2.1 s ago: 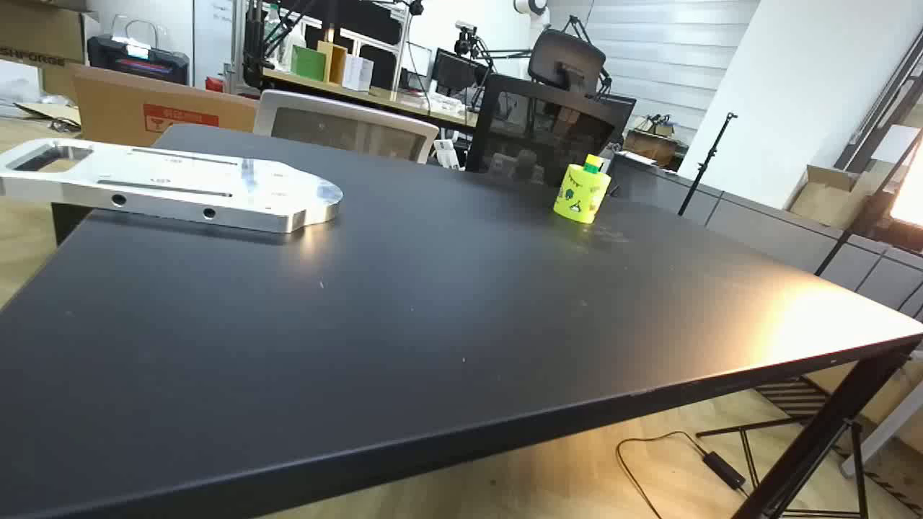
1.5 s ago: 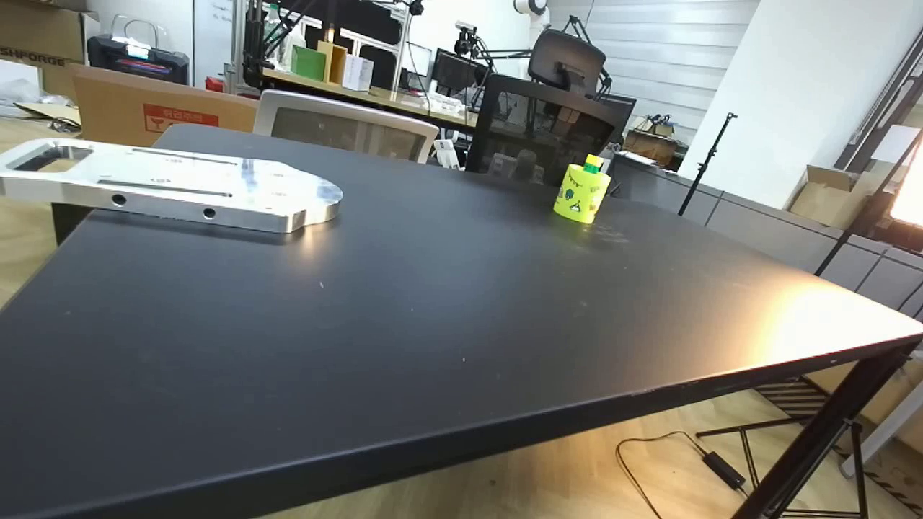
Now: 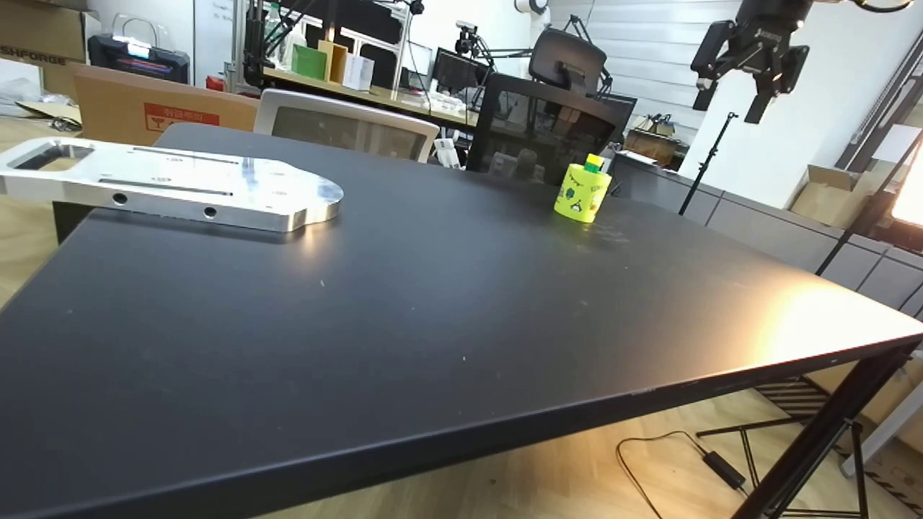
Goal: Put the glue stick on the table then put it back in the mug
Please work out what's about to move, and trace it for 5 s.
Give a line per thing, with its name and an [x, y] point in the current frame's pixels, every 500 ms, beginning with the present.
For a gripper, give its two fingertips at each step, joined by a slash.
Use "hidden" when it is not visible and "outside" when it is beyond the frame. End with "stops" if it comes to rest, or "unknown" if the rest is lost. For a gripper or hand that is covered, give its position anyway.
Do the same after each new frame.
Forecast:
gripper: [747, 122]/[700, 110] [718, 138]/[674, 124] [711, 132]/[668, 118] [699, 130]/[658, 117] [650, 127]/[613, 113] [617, 142]/[582, 127] [602, 158]/[568, 143] [609, 168]/[573, 154] [599, 167]/[581, 159] [596, 167]/[577, 159] [598, 168]/[584, 163]

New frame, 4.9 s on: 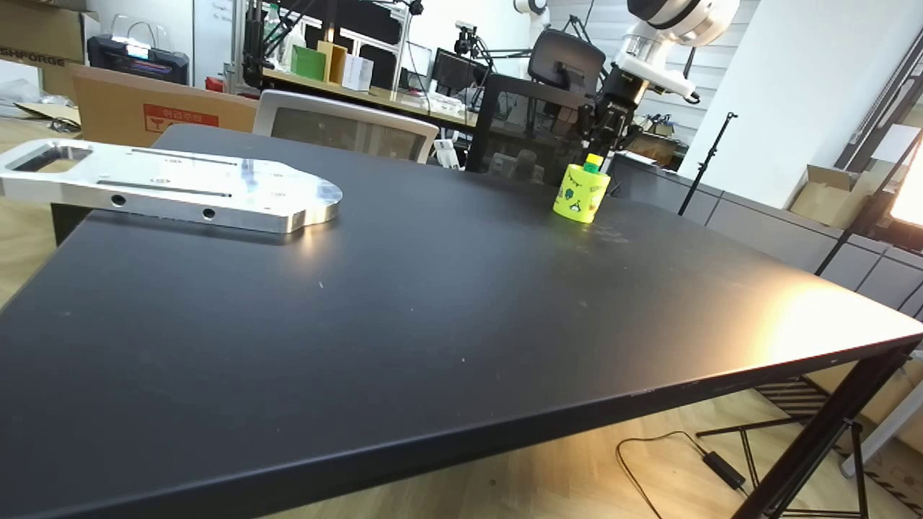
green and yellow glue stick: [584, 186] [590, 164] [581, 130] [576, 115] [582, 141] [589, 166] [611, 198] [633, 219] [644, 228] stops
gripper: [596, 168]/[583, 163] [601, 151]/[587, 145] [598, 100]/[585, 94] [580, 94]/[566, 88] [576, 119]/[562, 113] [592, 144]/[578, 139] [620, 172]/[606, 168] [645, 196]/[630, 192] [657, 200]/[642, 196] [659, 204]/[644, 199] [673, 202]/[639, 191]

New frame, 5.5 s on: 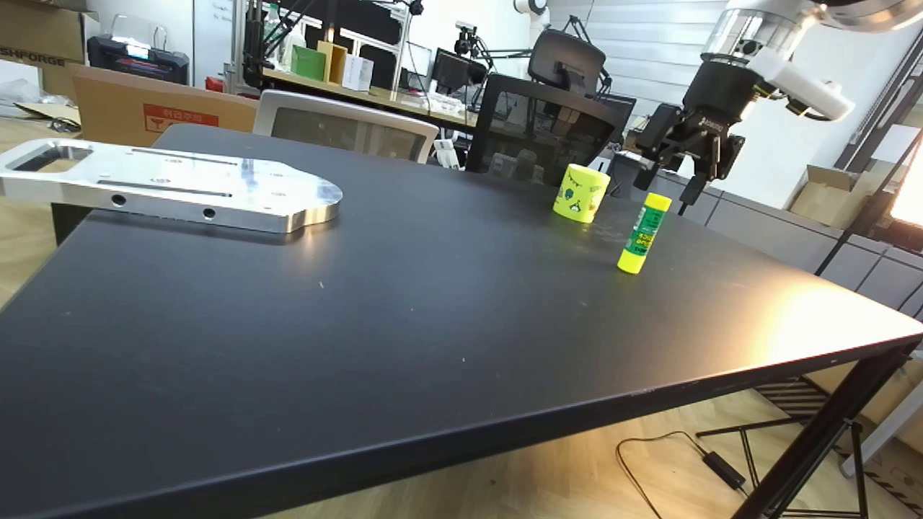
green and yellow glue stick: [645, 234] [645, 234] [645, 234] [645, 234] [646, 235] [648, 235] [647, 232] [642, 213] [639, 193] [636, 172] [632, 156]
gripper: [683, 201]/[640, 187] [684, 202]/[642, 189] [686, 206]/[643, 194] [685, 208]/[643, 196] [678, 220]/[638, 210] [657, 232]/[639, 228] [654, 232]/[639, 228] [648, 212]/[633, 207] [642, 167]/[628, 161] [643, 158]/[629, 152] [641, 155]/[627, 150]

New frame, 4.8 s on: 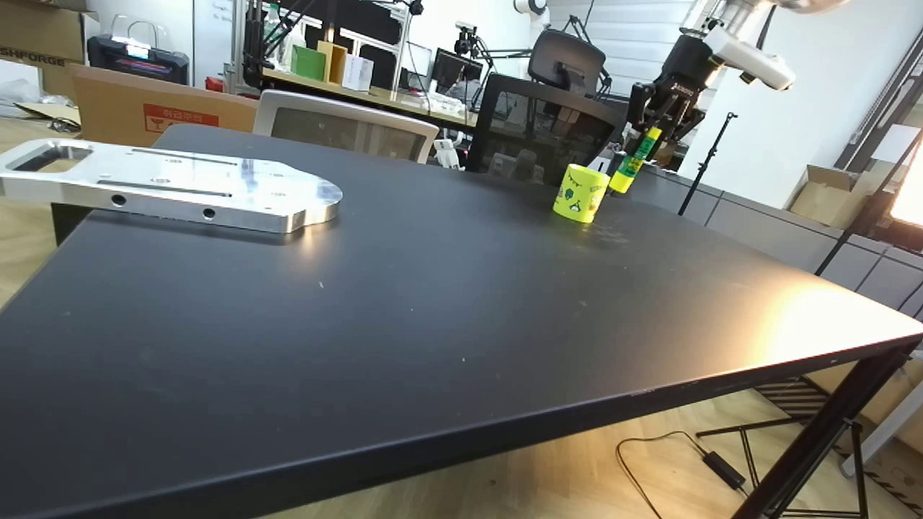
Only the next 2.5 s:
green and yellow glue stick: [635, 160] [627, 150] [614, 152] [599, 161] [596, 167] [593, 174]
gripper: [643, 159]/[629, 154] [636, 149]/[622, 144] [620, 142]/[607, 137] [607, 159]/[595, 155] [603, 166]/[591, 162] [600, 173]/[588, 169]

